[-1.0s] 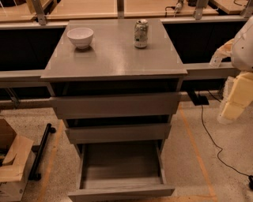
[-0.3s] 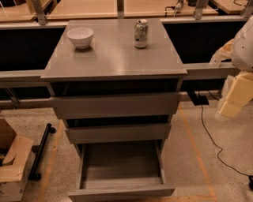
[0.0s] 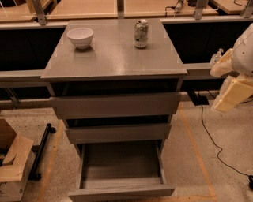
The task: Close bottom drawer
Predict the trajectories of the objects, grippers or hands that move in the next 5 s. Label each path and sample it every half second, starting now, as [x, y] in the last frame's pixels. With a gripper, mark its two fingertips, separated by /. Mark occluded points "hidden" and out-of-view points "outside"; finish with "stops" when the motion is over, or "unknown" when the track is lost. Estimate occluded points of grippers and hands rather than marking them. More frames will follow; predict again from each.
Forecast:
robot gripper: [211, 73]/[214, 108] [206, 94]/[206, 105] [200, 102]/[200, 106] [184, 123]/[184, 126] [170, 143]/[170, 146] [161, 155]/[162, 158] [155, 164]/[157, 167] [149, 174]/[151, 177] [146, 183]/[148, 186] [146, 186]/[148, 189] [147, 190]/[149, 193]

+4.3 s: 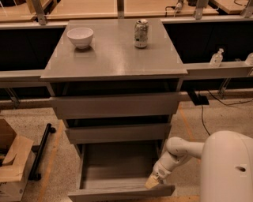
gray cabinet drawer: [121, 170] [121, 170] [121, 169] [121, 169] [121, 164] [120, 161] [120, 159] [120, 158] [119, 152] stops
robot gripper: [145, 185]/[148, 188] [147, 189]/[149, 192] [148, 193]/[150, 196] [149, 196]/[151, 198] [148, 192]/[150, 195] [145, 186]/[147, 189] [144, 183]/[146, 186] [144, 181]/[146, 183] [145, 170]/[147, 173] [144, 168]/[146, 171] [142, 165]/[144, 167]

